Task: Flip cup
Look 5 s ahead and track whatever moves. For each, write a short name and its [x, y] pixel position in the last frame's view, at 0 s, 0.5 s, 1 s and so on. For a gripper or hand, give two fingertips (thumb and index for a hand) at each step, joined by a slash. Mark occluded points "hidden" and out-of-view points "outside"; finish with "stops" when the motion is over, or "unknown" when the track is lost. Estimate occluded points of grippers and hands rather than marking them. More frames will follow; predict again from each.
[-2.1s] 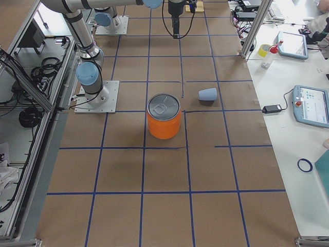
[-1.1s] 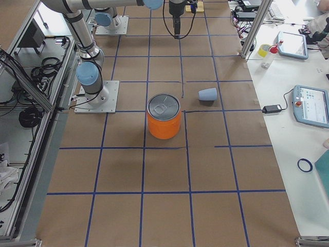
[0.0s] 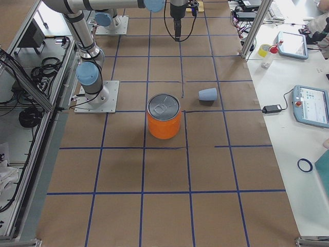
light blue cup: [208, 95] [208, 95] [208, 95] [208, 95] [208, 95] [208, 95] [208, 95] [208, 90] [207, 75] [205, 59] [201, 49]
robot's right gripper: [177, 31]/[177, 42] [181, 42]/[179, 53] [186, 62]/[184, 73] [203, 76]/[204, 87] [208, 85]/[210, 96] [207, 91]/[209, 101] [209, 93]/[211, 104] [209, 94]/[212, 103] [211, 83]/[214, 92] [206, 59]/[213, 64] [198, 47]/[208, 46]

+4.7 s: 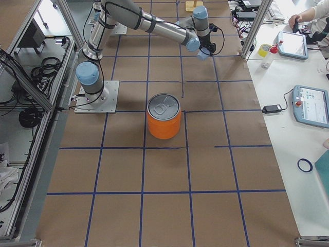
light blue cup: [204, 54] [199, 46] [195, 42] [192, 43] stops
human hand: [295, 23]/[291, 27] [301, 18]/[297, 18] [305, 15]/[301, 12] outside outside outside outside outside outside outside outside
robot's left gripper: outside outside outside outside outside outside outside outside [190, 17]/[192, 20] [190, 33]/[192, 35] [190, 41]/[192, 40]
robot's right gripper: [203, 52]/[211, 55] [195, 45]/[205, 42] [189, 43]/[198, 40] [186, 46]/[195, 42] [185, 47]/[194, 44] [184, 46]/[195, 42] [187, 39]/[199, 35] [195, 36]/[207, 38] [194, 44]/[200, 53] [183, 37]/[184, 47] [183, 38]/[184, 48]

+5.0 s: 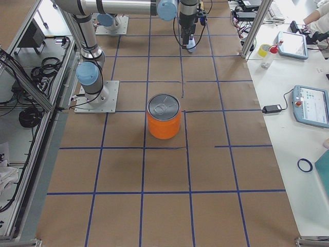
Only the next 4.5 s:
light blue cup: [191, 44] [192, 44] [194, 38] [200, 27] [202, 20] [200, 19] stops
robot's left gripper: [190, 40]/[192, 40] [193, 39]/[193, 39] [195, 34]/[195, 34] [201, 22]/[201, 22] [203, 19]/[203, 19] [199, 19]/[198, 20] [196, 19]/[196, 19] [198, 13]/[197, 17] outside/[194, 5] outside
robot's right gripper: [183, 38]/[184, 49] [181, 34]/[182, 44] [181, 34]/[181, 44] [180, 33]/[181, 43] [179, 33]/[180, 43] [178, 33]/[179, 43] [177, 34]/[177, 44] stops

